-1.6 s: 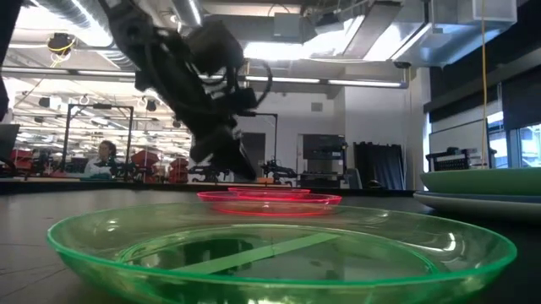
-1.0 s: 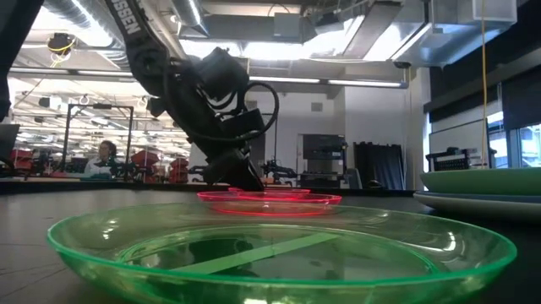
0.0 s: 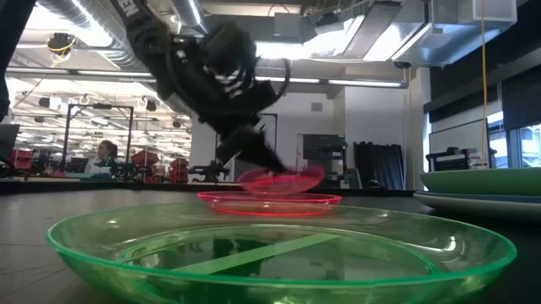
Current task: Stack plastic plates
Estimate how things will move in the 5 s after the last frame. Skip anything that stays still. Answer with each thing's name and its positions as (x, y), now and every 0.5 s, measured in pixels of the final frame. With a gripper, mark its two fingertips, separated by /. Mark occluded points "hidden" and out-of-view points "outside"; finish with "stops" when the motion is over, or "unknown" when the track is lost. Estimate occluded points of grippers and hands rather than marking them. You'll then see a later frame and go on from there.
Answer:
translucent pink plate: (281, 180) (350, 122) (429, 95) (486, 130) (521, 150) hidden hidden hidden hidden hidden hidden
translucent pink plate: (269, 203) (269, 203) (269, 203) (269, 203) (269, 203) (269, 203) (269, 203) (269, 203) (270, 203) (265, 192) (276, 192)
left gripper: (281, 173)/(284, 171) (340, 106)/(342, 100) (415, 73)/(418, 64) (494, 95)/(495, 87) (497, 110)/(498, 104) (387, 115)/(390, 110) (277, 121)/(282, 115) (233, 162)/(244, 157) (212, 204)/(230, 199) (223, 206)/(234, 202) (245, 190)/(253, 186)

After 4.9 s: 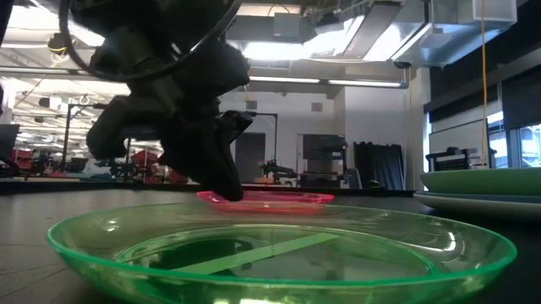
translucent pink plate: (265, 202) (321, 151) (378, 101) (431, 87) (478, 126) (516, 157) hidden hidden hidden hidden hidden
translucent green plate: (281, 253) (281, 253) (281, 253) (281, 253) (281, 253) (281, 253) (281, 253) (281, 253) (281, 253) (293, 186) (291, 160)
left gripper: (234, 201)/(242, 198) (291, 146)/(297, 141) (347, 92)/(352, 85) (410, 69)/(413, 61) (483, 93)/(484, 86) (526, 111)/(518, 106) (375, 92)/(367, 87) (246, 106)/(249, 99) (183, 120)/(188, 113) (136, 121)/(145, 114) (126, 123)/(135, 115)
right gripper: outside outside outside outside outside outside outside outside (333, 127)/(328, 120) (335, 180)/(325, 171) (327, 213)/(317, 203)

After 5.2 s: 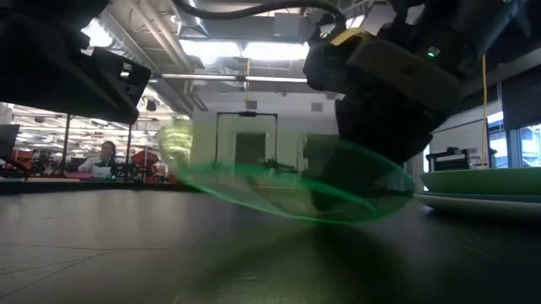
translucent green plate: (286, 172) (286, 199) (287, 220) (295, 219) (323, 207) (398, 145) (468, 106) (518, 149) (530, 165) hidden hidden
left gripper: (131, 123)/(139, 115) (130, 127)/(138, 118) (130, 129)/(138, 121) (132, 130)/(140, 121) (134, 131)/(141, 121) (135, 130)/(142, 120) (137, 129)/(144, 120) (140, 130)/(147, 121) (144, 131)/(150, 121) stops
right gripper: (320, 211)/(313, 201) (318, 208)/(310, 200) (316, 206)/(308, 200) (314, 207)/(307, 202) (326, 185)/(320, 179) (379, 112)/(373, 107) (446, 86)/(440, 81) (510, 126)/(504, 121) (531, 145)/(524, 141) (498, 104)/(490, 99) (498, 102)/(489, 95)

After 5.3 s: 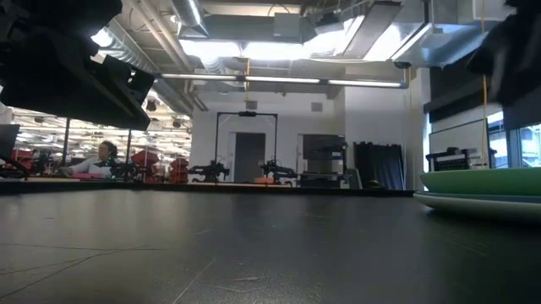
translucent green plate: hidden hidden hidden hidden hidden (532, 117) (525, 130) (529, 157) hidden hidden hidden
left gripper: (145, 131)/(150, 122) (145, 131)/(150, 122) (144, 131)/(150, 122) (144, 131)/(150, 122) (143, 132)/(149, 122) (143, 132)/(149, 122) (143, 132)/(149, 122) (143, 132)/(149, 122) (150, 110)/(157, 101) (160, 79)/(168, 72) (158, 84)/(164, 78)
right gripper: (506, 108)/(495, 100) (525, 117)/(516, 108) (539, 121)/(533, 112) (539, 107)/(536, 100) (539, 93)/(539, 88) (528, 83)/(526, 78) (518, 103)/(512, 98) (535, 142)/(527, 138) (517, 131)/(508, 126) (473, 97)/(467, 91) (450, 90)/(445, 84)

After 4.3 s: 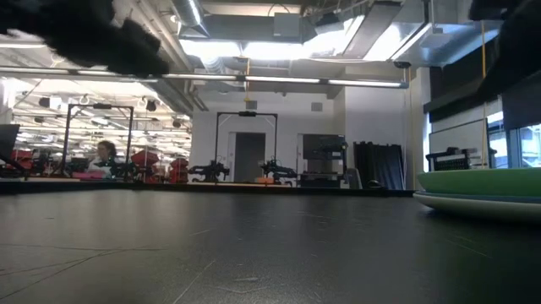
left gripper: (161, 77)/(170, 69) (158, 82)/(166, 75) (156, 88)/(161, 81) (152, 91)/(156, 85) (144, 84)/(147, 79) stops
right gripper: (483, 100)/(476, 94) (459, 93)/(454, 87) (436, 86)/(431, 80) (419, 82)/(416, 76) (427, 93)/(424, 87) (423, 104)/(420, 98) stops

